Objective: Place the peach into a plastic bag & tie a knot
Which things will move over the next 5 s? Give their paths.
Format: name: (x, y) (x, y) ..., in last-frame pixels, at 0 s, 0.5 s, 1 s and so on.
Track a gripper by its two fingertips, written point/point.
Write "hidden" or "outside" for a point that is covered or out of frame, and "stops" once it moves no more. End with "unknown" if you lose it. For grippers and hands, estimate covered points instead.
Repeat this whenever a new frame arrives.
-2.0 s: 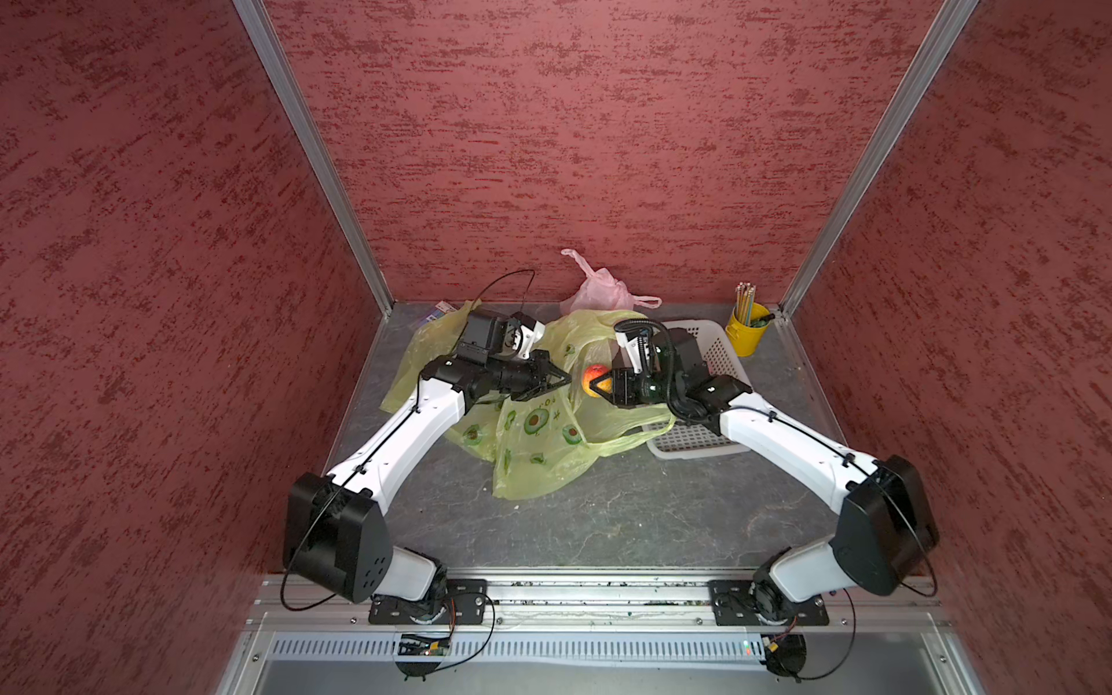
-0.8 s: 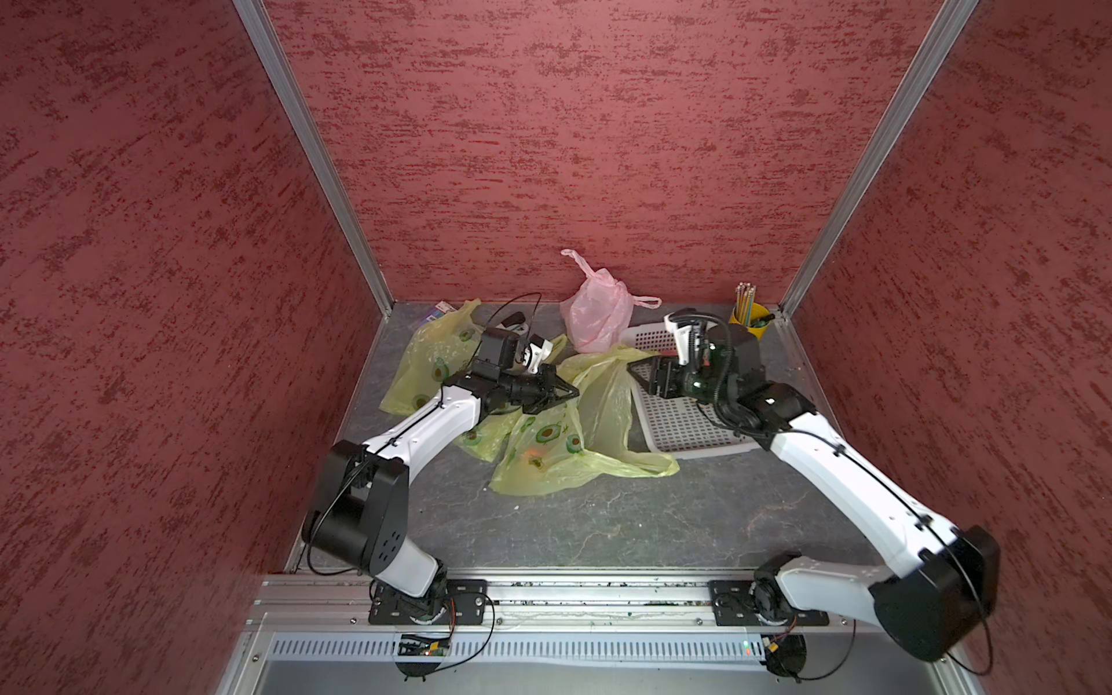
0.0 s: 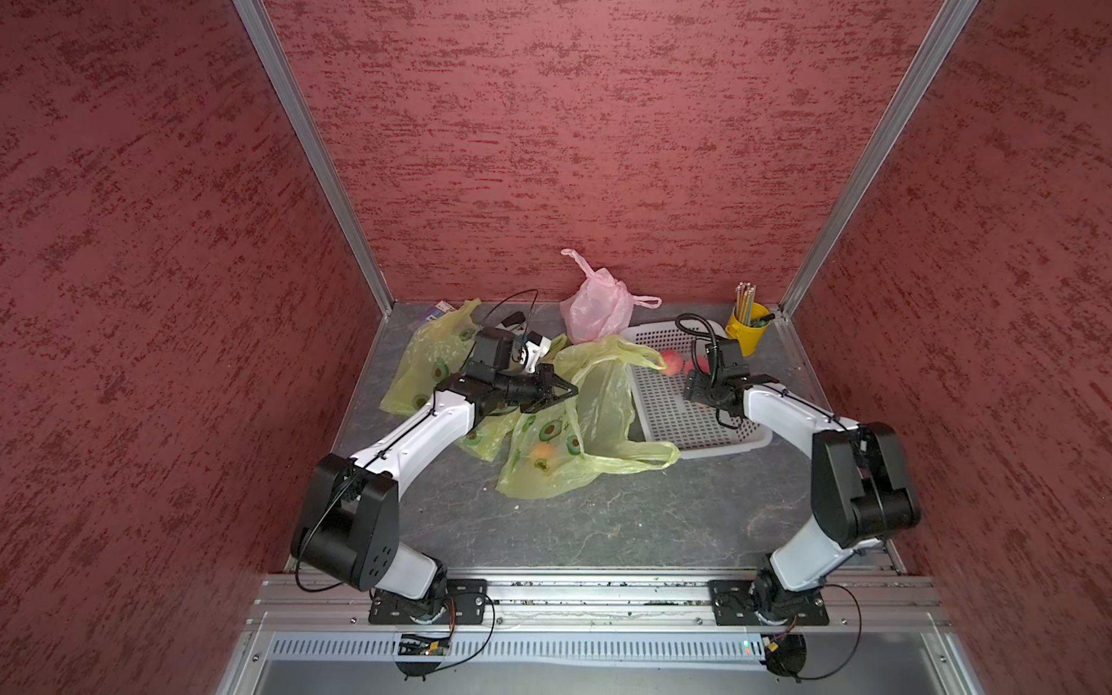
orange-red peach: hidden (704, 394) (697, 388) (690, 381) (678, 399) (616, 419) (556, 447) (556, 447) (556, 447) (558, 447) (565, 450)
robot's left gripper: (577, 392)/(577, 392) (579, 394)/(579, 394) (579, 395)/(579, 395) (579, 396)/(579, 396) (579, 396)/(579, 396) (578, 394)/(578, 394) (570, 390)/(570, 390) (566, 388)/(566, 388) (566, 388)/(566, 388) (566, 388)/(566, 388) (548, 387)/(563, 378)
robot's right gripper: (691, 386)/(724, 396) (687, 376)/(722, 386) (692, 379)/(713, 385) (687, 363)/(704, 369) (674, 382)/(686, 384) (607, 398)/(620, 398) (593, 382)/(612, 383) (645, 395)/(670, 393) (645, 440)/(668, 437) (646, 447)/(659, 444) (635, 418)/(635, 418)

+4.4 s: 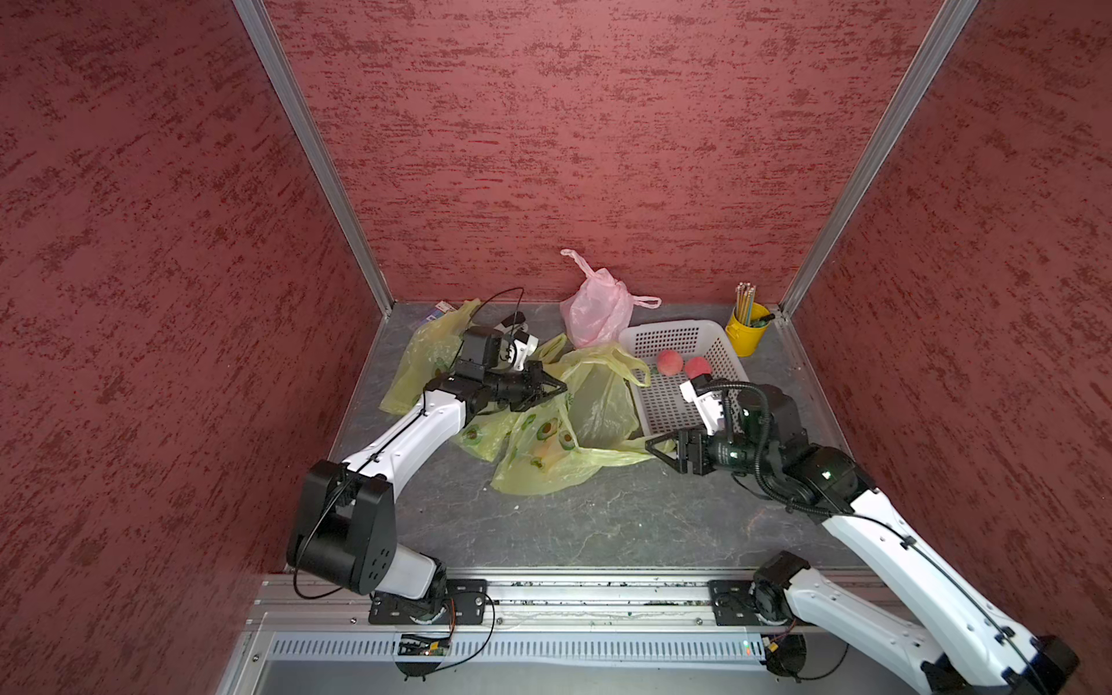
orange-red peach: (546, 457) (554, 461) (563, 465) (570, 469) (572, 471) (569, 467) (564, 463) (550, 458) (536, 462) (549, 467) (551, 466)
orange-red peach: (556, 447) (564, 450) (572, 453) (579, 455) (579, 457) (577, 454) (573, 451) (564, 447) stops
yellow-green plastic bag: (572, 424) (572, 425) (573, 425) (572, 427) (575, 429) (573, 427) (569, 423) (556, 415) (548, 422) stops
robot's left gripper: (566, 388)/(566, 388) (555, 391)/(567, 383) (548, 389)/(574, 410) (567, 382)/(600, 405) (580, 387)/(580, 387) (573, 382)/(573, 382) (573, 383)/(573, 383) (529, 355)/(529, 355) (546, 371)/(546, 371) (564, 379)/(564, 379) (568, 380)/(568, 380)
robot's right gripper: (645, 447)/(663, 443) (643, 434)/(643, 434) (605, 374)/(605, 374) (588, 377)/(588, 377) (607, 314)/(640, 311) (636, 318)/(682, 318) (634, 319)/(657, 317) (631, 305)/(631, 305) (621, 355)/(622, 355) (581, 300)/(598, 296) (543, 334)/(554, 331)

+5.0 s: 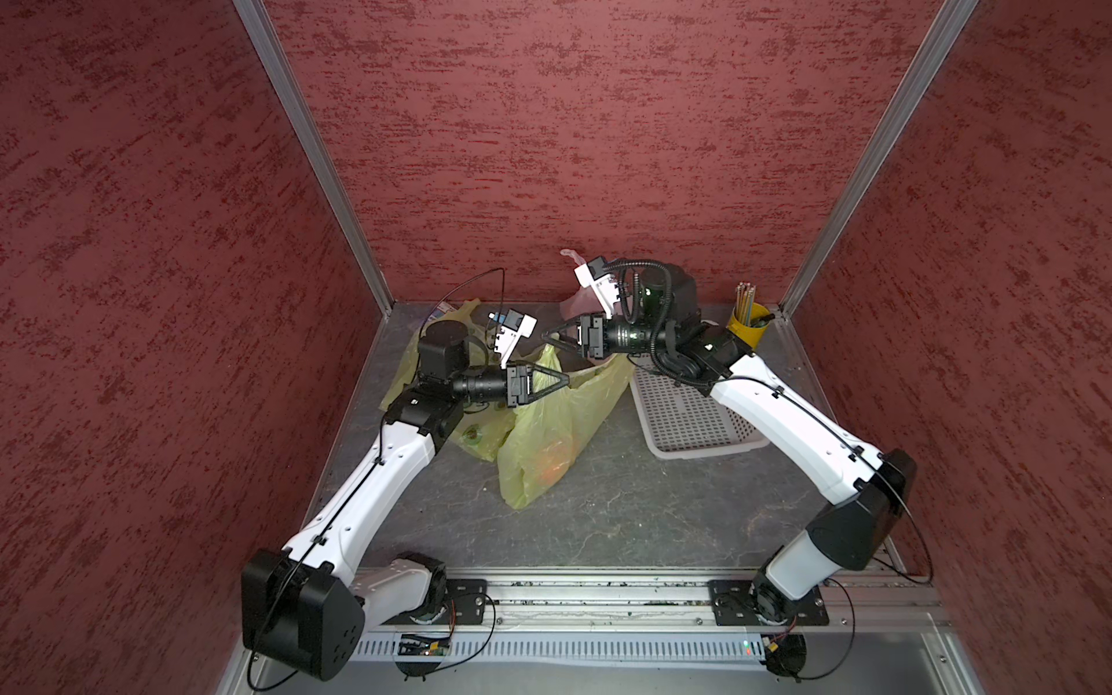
orange-red peach: (551, 466) (541, 465) (530, 464) (526, 465) (525, 466) (525, 466) (523, 464) (523, 457) (528, 459) stops
orange-red peach: (561, 453) (552, 453) (542, 452) (539, 453) (539, 453) (539, 453) (537, 450) (533, 443) (538, 445) stops
yellow-green plastic bag: (554, 426) (551, 426) (547, 427) (546, 429) (545, 430) (544, 429) (542, 423) (530, 408) stops
robot's left gripper: (568, 380)/(568, 380) (556, 380)/(565, 384) (535, 360)/(553, 369) (527, 351)/(545, 358) (540, 355)/(558, 365) (533, 355)/(544, 360) (535, 353)/(535, 353) (524, 341)/(524, 341) (533, 343)/(533, 343) (525, 339)/(531, 341) (525, 337)/(532, 339)
robot's right gripper: (543, 335)/(553, 332) (547, 332)/(547, 332) (545, 332)/(545, 332) (542, 332)/(542, 332) (539, 334)/(539, 334) (538, 333)/(539, 333) (535, 331)/(547, 332) (547, 340)/(562, 329) (528, 374)/(533, 364) stops

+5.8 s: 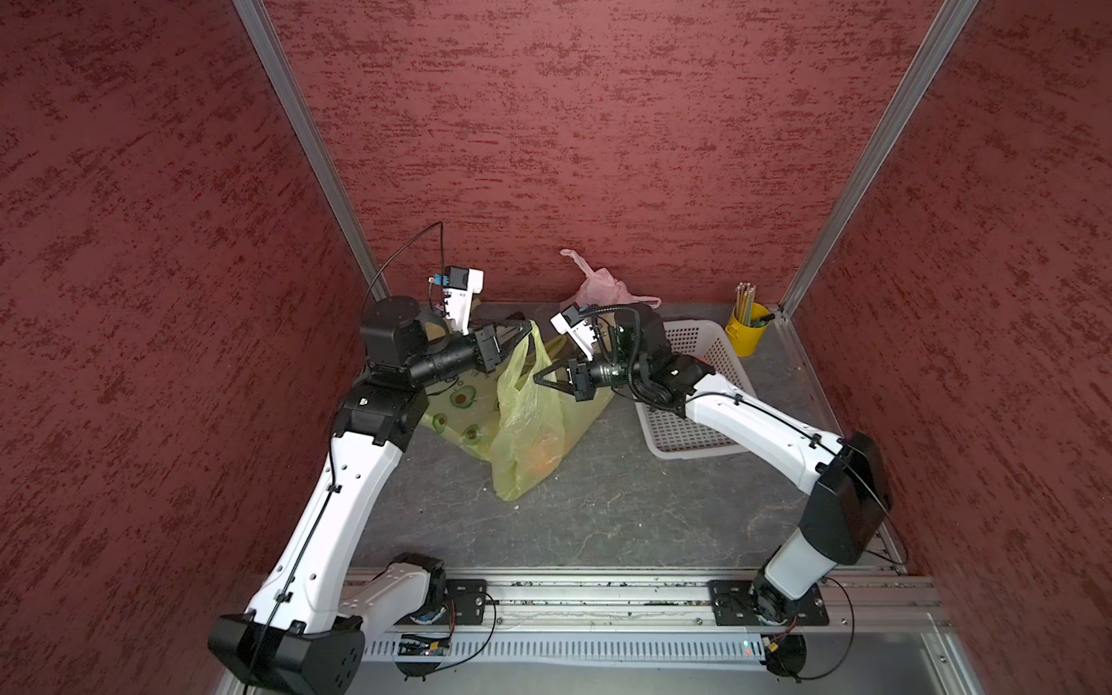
robot's left gripper: (528, 324)/(528, 324) (530, 318)/(530, 318) (534, 317)/(534, 317) (534, 317)/(534, 317) (537, 318)/(537, 318) (519, 323)/(537, 322) (512, 372)/(542, 383) (494, 351)/(542, 365) (519, 346)/(544, 354) (530, 349)/(530, 349) (530, 357)/(530, 357)
robot's right gripper: (534, 379)/(535, 379) (536, 366)/(551, 346) (515, 348)/(537, 326) (517, 348)/(538, 329) (515, 352)/(536, 335) (522, 337)/(522, 337) (511, 328)/(511, 328) (508, 334)/(508, 334) (508, 336)/(508, 336) (509, 337)/(510, 337) (565, 276)/(606, 269)

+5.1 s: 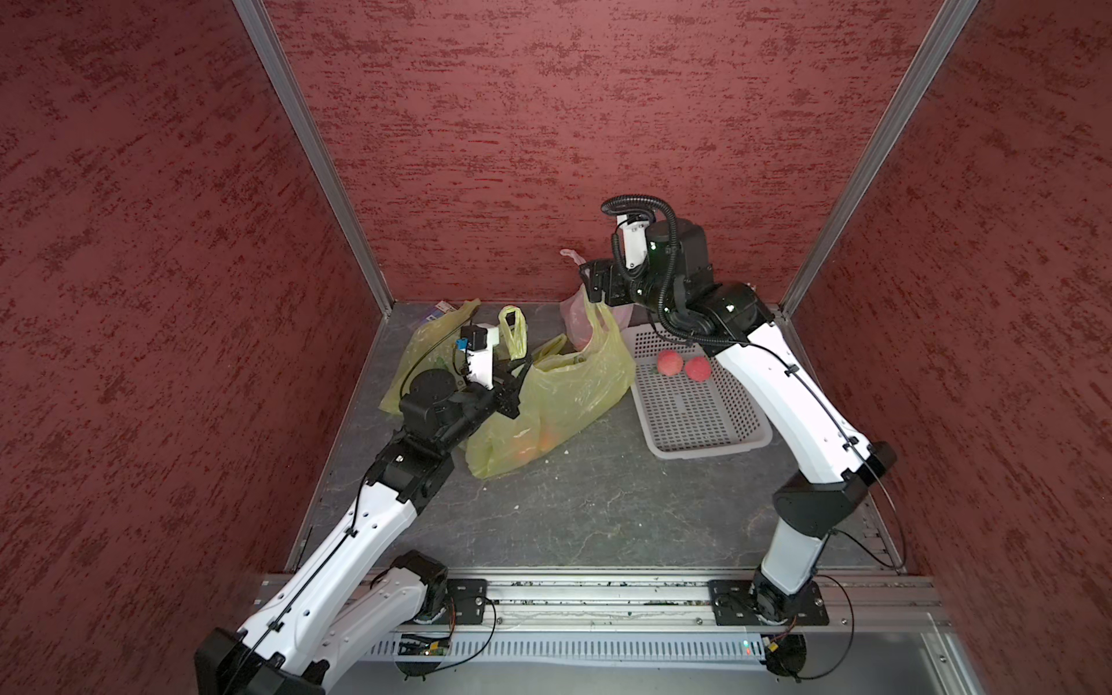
orange-red peach: (526, 445) (526, 445) (526, 447) (538, 455) (544, 466) (544, 464) (543, 461) (543, 459) (548, 457) stops
yellow-green plastic bag: (551, 401) (551, 403) (551, 403) (557, 409) (561, 420) (558, 424) (557, 424) (559, 422) (564, 418) stops
robot's left gripper: (531, 358)/(531, 358) (532, 359)/(532, 359) (531, 364)/(531, 364) (527, 373)/(527, 373) (574, 382)/(574, 382) (577, 379)/(578, 379) (576, 380)/(585, 387) (575, 381)/(585, 388) (578, 369)/(586, 377) stops
robot's right gripper: (581, 269)/(624, 264) (574, 294)/(605, 289) (586, 287)/(586, 287) (600, 303)/(600, 303) (561, 334)/(561, 334) (555, 353)/(555, 353) stops

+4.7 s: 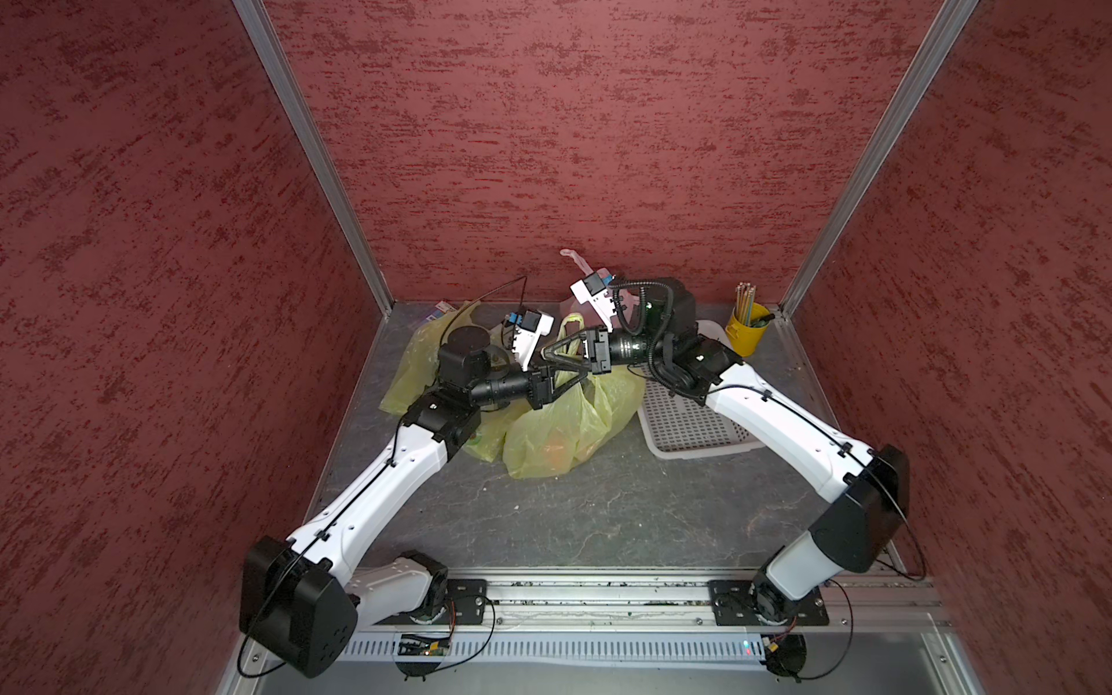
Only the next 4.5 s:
orange-red peach: (554, 455) (558, 461) (554, 467) (552, 471) stops
orange-red peach: (561, 447) (565, 453) (562, 459) (561, 463) stops
yellow-green plastic bag: (570, 417) (572, 419) (573, 425) (574, 430) (576, 430) (577, 433) (572, 433) (572, 434) (569, 436) (564, 441)
robot's right gripper: (545, 353)/(545, 353) (553, 354)/(553, 353) (580, 319)/(588, 317) (570, 330)/(576, 331) (571, 335)/(571, 335) (580, 330)/(580, 330) (584, 350)/(584, 350) (583, 362)/(583, 362) (590, 373)/(590, 373) (580, 396)/(580, 396)

